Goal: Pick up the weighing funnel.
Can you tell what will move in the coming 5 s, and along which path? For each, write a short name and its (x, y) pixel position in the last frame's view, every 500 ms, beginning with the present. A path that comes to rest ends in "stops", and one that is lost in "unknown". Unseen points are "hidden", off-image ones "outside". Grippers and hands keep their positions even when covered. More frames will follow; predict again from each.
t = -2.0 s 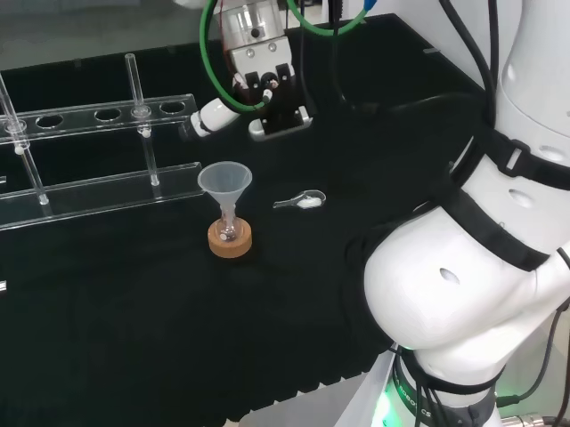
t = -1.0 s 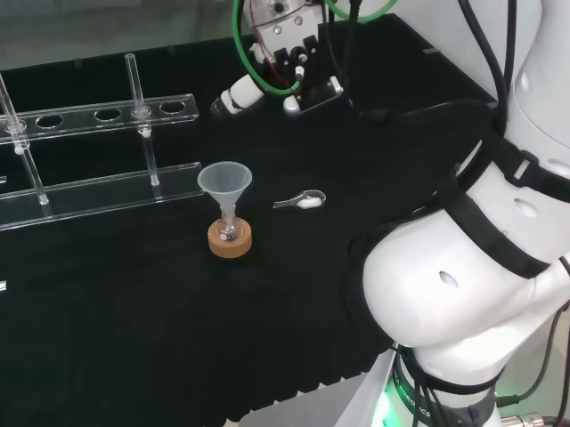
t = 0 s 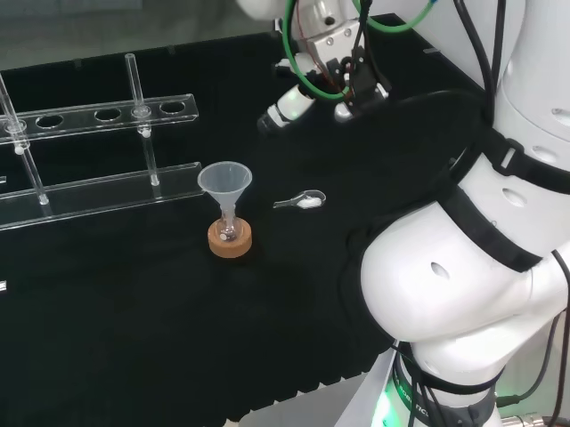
robot's hand: (273, 93) (291, 95) (295, 114) (301, 121) (299, 146) (309, 153) (314, 164) (310, 176) (307, 185) (308, 189) (312, 195)

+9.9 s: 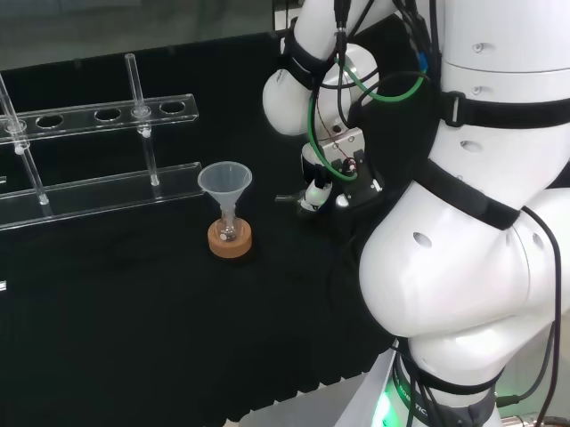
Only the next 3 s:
clear glass weighing funnel with white powder: (302, 198) (303, 198) (305, 196) (305, 190) (305, 182) (304, 174) (304, 166)
robot's hand: (314, 198) (315, 199) (319, 196) (319, 191) (322, 186) (319, 182) (324, 171)

